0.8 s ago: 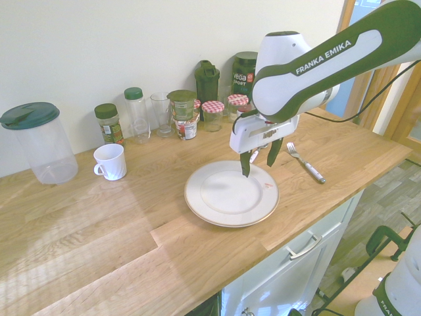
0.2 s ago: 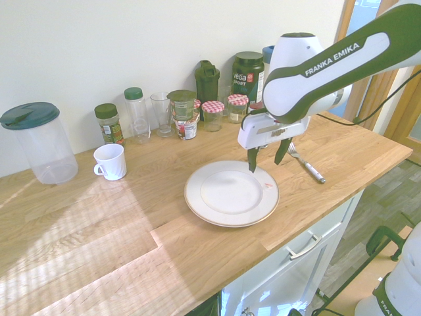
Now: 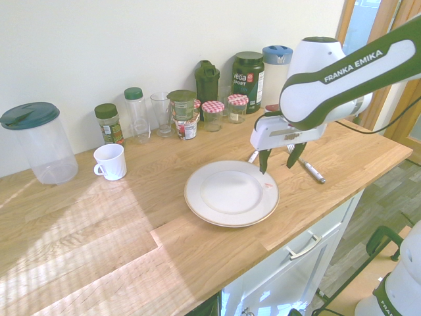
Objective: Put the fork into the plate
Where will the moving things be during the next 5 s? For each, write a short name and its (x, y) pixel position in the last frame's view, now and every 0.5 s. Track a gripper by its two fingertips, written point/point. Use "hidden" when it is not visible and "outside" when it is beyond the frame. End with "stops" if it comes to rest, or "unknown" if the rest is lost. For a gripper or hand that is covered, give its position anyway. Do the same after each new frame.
fork with white handle: (306, 163) (306, 163) (306, 163) (306, 163) (306, 163) (305, 164) (302, 166) (302, 168) (302, 169) (305, 165) (303, 153)
gripper: (290, 164)/(265, 168) (301, 159)/(275, 159) (312, 158)/(286, 158) (321, 161)/(298, 163) (320, 162)/(299, 165) (311, 163)/(292, 169) (306, 165)/(295, 168) (304, 167)/(302, 168) (304, 169)/(302, 170) (307, 166)/(305, 167) (309, 150)/(307, 150)

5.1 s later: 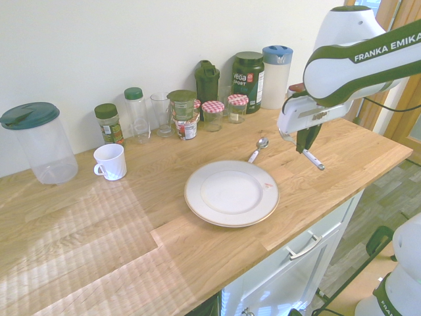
fork with white handle: (301, 149) (288, 159) (274, 170) (261, 180) (248, 191) (242, 189) (238, 188) (235, 188) (234, 191) (233, 193) (233, 195)
gripper: (305, 148)/(303, 149) (288, 156)/(286, 157) (275, 168)/(273, 170) (253, 175)/(251, 177) (249, 187)/(247, 189) (244, 185)/(243, 187) (240, 185)/(239, 187) (239, 183)/(237, 185) (237, 184)/(235, 186) (234, 188)/(232, 190) (235, 184)/(229, 193)

